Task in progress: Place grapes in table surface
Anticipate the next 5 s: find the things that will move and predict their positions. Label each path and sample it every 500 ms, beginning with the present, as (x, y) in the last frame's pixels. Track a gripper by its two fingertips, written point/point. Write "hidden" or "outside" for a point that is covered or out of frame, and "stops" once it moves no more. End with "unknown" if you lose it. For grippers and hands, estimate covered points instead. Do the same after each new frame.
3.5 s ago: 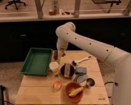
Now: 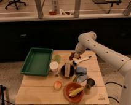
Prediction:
bunch of dark red grapes: (74, 56) (75, 56) (76, 57) (76, 57) (74, 57) (72, 56) (71, 56) (70, 56) (70, 58) (70, 62) (70, 62)
robot's right gripper: (75, 57)/(75, 56) (75, 57)/(76, 57) (77, 58)/(77, 57) (77, 58)/(77, 57) (75, 57)/(75, 57) (73, 57)/(73, 56) (71, 57)/(71, 56) (70, 60)/(70, 53) (70, 62)/(70, 52) (71, 61)/(70, 51) (72, 60)/(71, 50)

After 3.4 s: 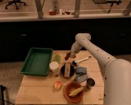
bunch of dark red grapes: (70, 56) (70, 57) (70, 62) stops
robot's right gripper: (70, 59)/(70, 54) (70, 62)/(70, 52) (71, 62)/(70, 52) (72, 60)/(71, 50) (73, 60)/(72, 50) (73, 60)/(73, 50) (74, 60)/(73, 50) stops

